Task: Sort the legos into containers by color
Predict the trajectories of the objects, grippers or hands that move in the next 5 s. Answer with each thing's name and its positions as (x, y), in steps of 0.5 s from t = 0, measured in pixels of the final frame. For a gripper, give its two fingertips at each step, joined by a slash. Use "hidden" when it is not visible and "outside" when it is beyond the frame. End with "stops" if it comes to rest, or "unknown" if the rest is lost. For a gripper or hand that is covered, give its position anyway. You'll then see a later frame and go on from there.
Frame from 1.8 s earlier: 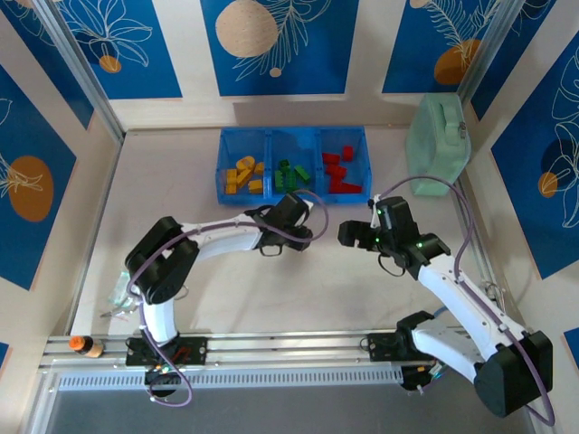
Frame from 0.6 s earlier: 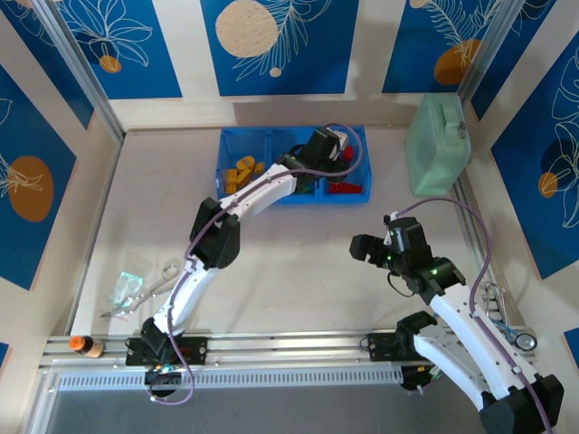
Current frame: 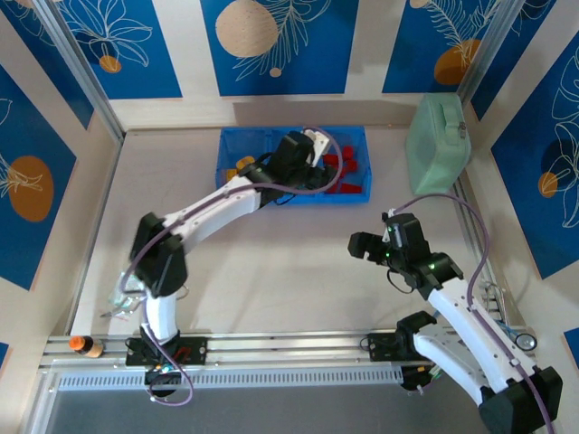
robot's left gripper: (310, 161)/(331, 172) (226, 189)/(259, 200) (171, 220)/(207, 222) (154, 231)/(190, 229) (152, 241)/(187, 239) (144, 243)/(180, 236) (139, 242)/(174, 232) (138, 240)/(172, 229) (139, 235)/(173, 225) (141, 231)/(176, 221) (147, 226)/(180, 217)
robot's right gripper: (356, 242)/(384, 247) (365, 214)/(399, 216) (382, 230)/(417, 234) (377, 240)/(412, 243) (378, 238)/(412, 241) (388, 234)/(422, 242) (390, 233)/(422, 242) (387, 222)/(419, 231) (385, 219)/(417, 227) (383, 212)/(415, 220) (387, 202)/(419, 211)

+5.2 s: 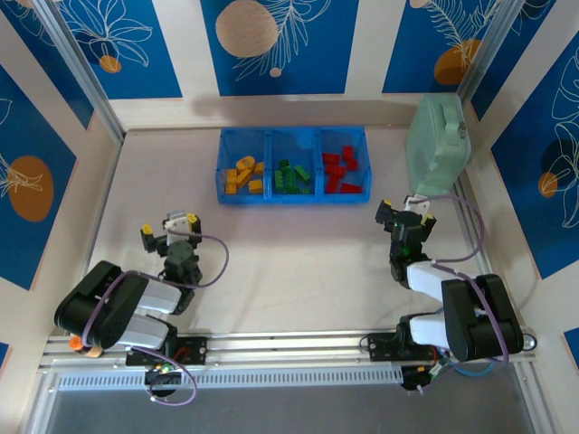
robot's left gripper: (148, 225)/(182, 216) (150, 222)/(184, 214) (159, 217)/(192, 213) (172, 211)/(205, 213) (170, 209)/(203, 212) (166, 204)/(197, 204) stops
robot's right gripper: (392, 203)/(423, 214) (406, 209)/(435, 225) (374, 202)/(406, 206) (369, 205)/(401, 206) (377, 191)/(408, 193) (374, 198)/(404, 201) stops

